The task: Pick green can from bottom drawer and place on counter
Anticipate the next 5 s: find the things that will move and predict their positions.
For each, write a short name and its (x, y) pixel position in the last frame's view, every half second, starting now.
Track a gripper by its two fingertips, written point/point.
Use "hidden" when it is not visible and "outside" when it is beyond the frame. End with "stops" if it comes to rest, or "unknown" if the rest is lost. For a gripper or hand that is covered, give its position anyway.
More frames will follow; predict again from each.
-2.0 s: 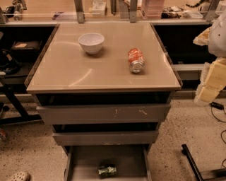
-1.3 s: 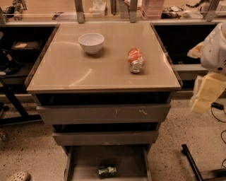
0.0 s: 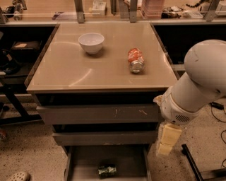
robot gripper: (154, 100)/(161, 156) (141, 116)/(145, 167) (127, 130)/(129, 176) (126, 133)/(127, 177) (123, 140)/(123, 180) (121, 148)/(122, 180) (120, 152)/(122, 180) (118, 157)/(121, 180) (115, 158)/(118, 180) (112, 160)/(115, 180) (110, 159)/(112, 180)

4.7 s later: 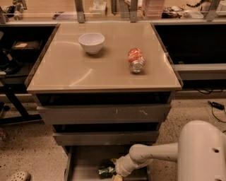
green can: (107, 171) (107, 171) (107, 171) (107, 171) (107, 171) (107, 172) (106, 173) (107, 173) (108, 169) (112, 169) (113, 168)
robot gripper: (111, 160)/(114, 180) (109, 158)/(111, 180) (108, 157)/(110, 180) (108, 157)/(110, 180) (108, 158)/(110, 180) (107, 161)/(108, 180) (106, 164)/(106, 178) (106, 165)/(104, 176) (107, 163)/(105, 173) (110, 161)/(108, 172) (111, 161)/(109, 172)

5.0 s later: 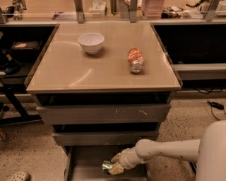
green can: (113, 168) (109, 166) (105, 161) (102, 157) (101, 154) (96, 148) (93, 142) (89, 134) (85, 125) (82, 118) (78, 104)
robot gripper: (111, 161)/(109, 172) (108, 158)/(106, 170) (103, 153)/(102, 166) (100, 148)/(98, 162) (99, 145)/(97, 158) (94, 138)/(93, 153) (91, 132)/(89, 147) (86, 124)/(84, 139) (81, 115)/(80, 131) (78, 107)/(77, 124) (74, 93)/(73, 111)

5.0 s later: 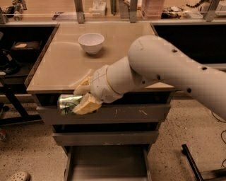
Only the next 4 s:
green can: (78, 104) (77, 84) (72, 69) (65, 60) (56, 59) (55, 65) (55, 70) stops
robot gripper: (74, 93)/(73, 111) (72, 73)/(71, 91) (69, 57)/(68, 75) (62, 48)/(61, 65) (52, 47)/(52, 63) (52, 54)/(52, 69) (52, 59)/(52, 73) (52, 58)/(52, 73) (53, 56)/(52, 72)

